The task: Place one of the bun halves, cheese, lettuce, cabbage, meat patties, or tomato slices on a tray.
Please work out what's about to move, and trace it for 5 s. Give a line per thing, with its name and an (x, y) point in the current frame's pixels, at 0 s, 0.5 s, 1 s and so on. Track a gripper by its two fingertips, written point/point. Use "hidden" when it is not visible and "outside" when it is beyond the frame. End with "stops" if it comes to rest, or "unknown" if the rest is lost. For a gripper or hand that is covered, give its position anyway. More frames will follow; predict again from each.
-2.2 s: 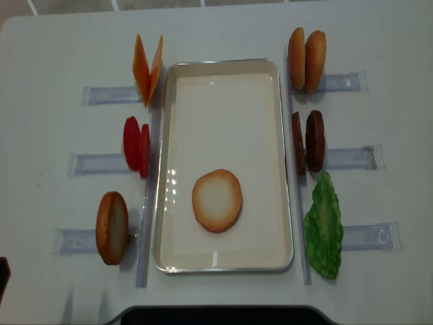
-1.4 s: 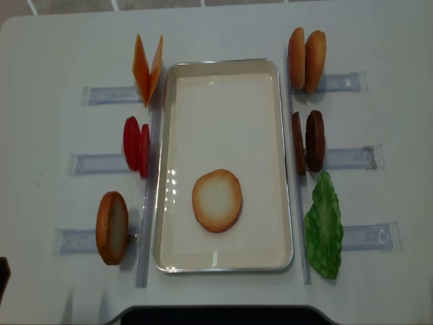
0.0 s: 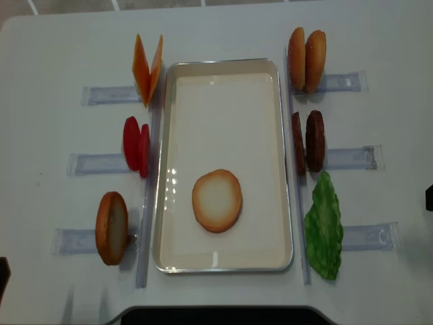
green lettuce leaf: (326, 219) (326, 219) (326, 219) (326, 219) (326, 219) (324, 219) (323, 219) (321, 217) (319, 208) (290, 188) (246, 172)
right black gripper: outside outside (376, 198)/(405, 207) (335, 212)/(358, 223) (302, 211)/(319, 226) (306, 212)/(320, 223) (310, 212)/(320, 219) (313, 211)/(320, 214) (311, 200)/(318, 204) (286, 181)/(293, 184) (248, 165)/(255, 168)

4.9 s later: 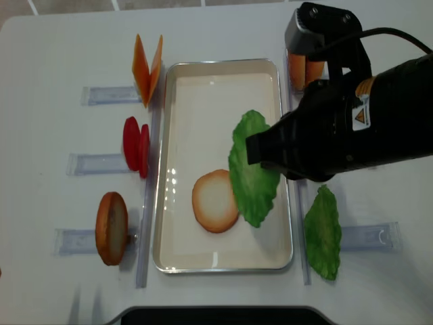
green lettuce leaf: (254, 168) (223, 186) (191, 204) (197, 194) (203, 189) (203, 193) (205, 195) (208, 197) (212, 198) (216, 200) (217, 200)
right black gripper: (256, 161)/(262, 165) (225, 177)/(231, 181) (194, 193)/(199, 197) (198, 183)/(203, 187) (204, 177)/(209, 181) (204, 181)/(209, 185) (206, 182)/(212, 188) (208, 185)/(216, 191) (208, 190)/(221, 195) (209, 194)/(227, 200) (251, 151)/(273, 159)

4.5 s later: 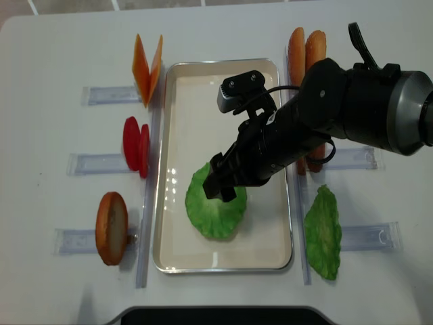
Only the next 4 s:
right black gripper: (209, 194)/(227, 200) (253, 149)/(275, 157) (279, 122)/(304, 131) outside outside outside outside outside outside

